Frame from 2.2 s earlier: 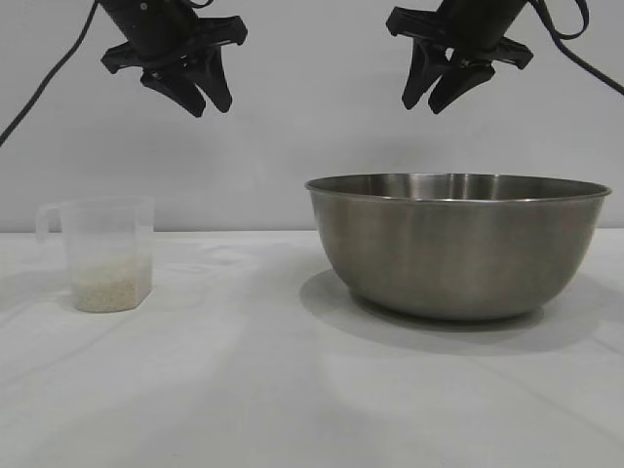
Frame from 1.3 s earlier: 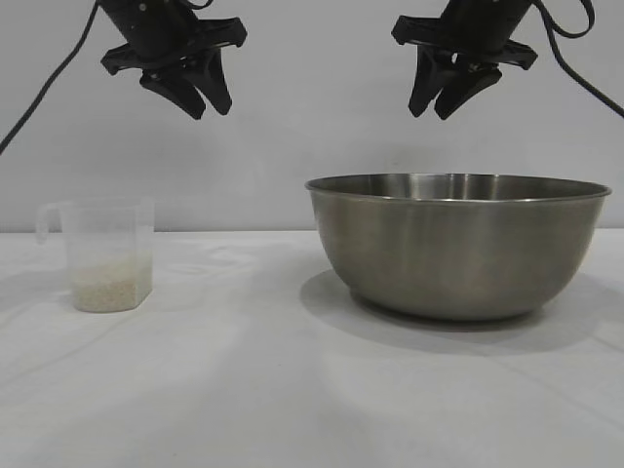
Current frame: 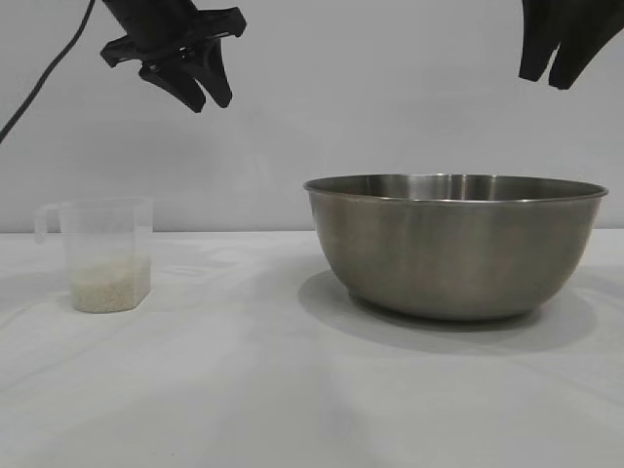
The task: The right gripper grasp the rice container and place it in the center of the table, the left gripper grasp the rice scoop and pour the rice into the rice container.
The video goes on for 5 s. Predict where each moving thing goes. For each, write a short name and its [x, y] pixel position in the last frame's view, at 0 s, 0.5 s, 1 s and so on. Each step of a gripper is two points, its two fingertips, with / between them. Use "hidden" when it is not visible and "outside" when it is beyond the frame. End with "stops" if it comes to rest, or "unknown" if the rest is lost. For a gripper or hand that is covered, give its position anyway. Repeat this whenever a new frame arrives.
stainless steel bowl: [457, 246] [457, 246] [457, 246] [428, 249] [400, 253] [371, 256] stops
right gripper: [528, 79]/[560, 88] [558, 132]/[591, 141] [560, 206]/[598, 205] [530, 208]/[564, 207] [501, 211]/[531, 209] [472, 213]/[498, 211] [473, 173]/[516, 180] [475, 130]/[536, 149] [538, 109]/[602, 116] outside outside

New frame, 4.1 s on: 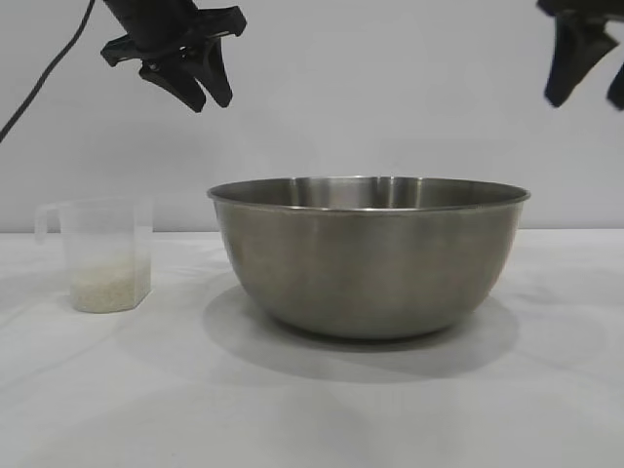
left gripper: [199, 111]/[225, 106] [199, 112]/[226, 107] [200, 113]/[226, 108] [200, 114]/[226, 109] [196, 85]/[222, 81] [191, 55]/[218, 53] [187, 25]/[214, 24] [135, 62]/[155, 37] [80, 104]/[92, 55] [25, 147]/[29, 72] [31, 217]/[37, 174]

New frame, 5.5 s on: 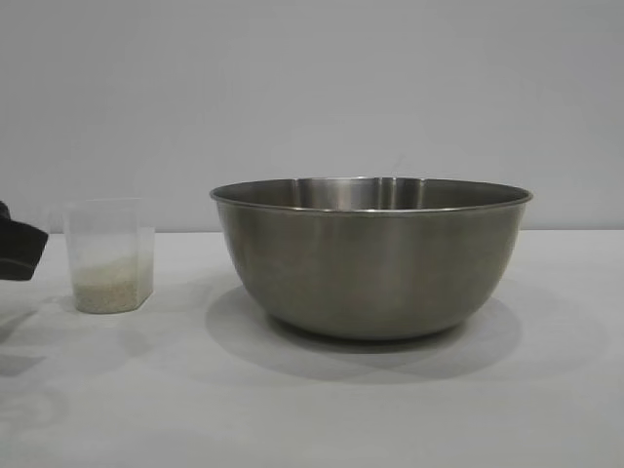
clear plastic measuring cup: [104, 254] [104, 254] [104, 254] [108, 254] [144, 218] [209, 145] [268, 77] [262, 70] [256, 62] [225, 68] [129, 110]
left gripper: [25, 265]/[42, 251] [43, 261]/[60, 242] [62, 263]/[86, 247] [79, 255]/[109, 248] [105, 214]/[150, 193] [146, 157]/[226, 102] [184, 105]/[295, 19] [195, 97]/[285, 14] [205, 89]/[275, 9] [186, 89]/[241, 19] [91, 106]/[143, 67]

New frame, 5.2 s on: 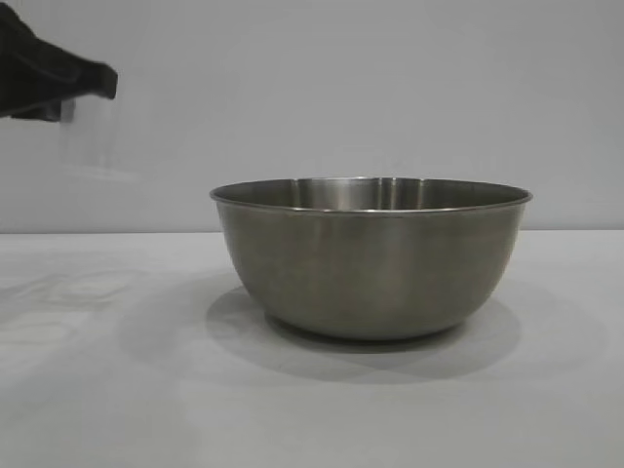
clear plastic measuring cup: [98, 123] [99, 207] [99, 251] stops
left gripper: [60, 111]/[112, 83] [67, 182]/[110, 165] [57, 212]/[92, 194] [35, 135]/[60, 102] [23, 95]/[43, 55] outside outside outside outside outside outside

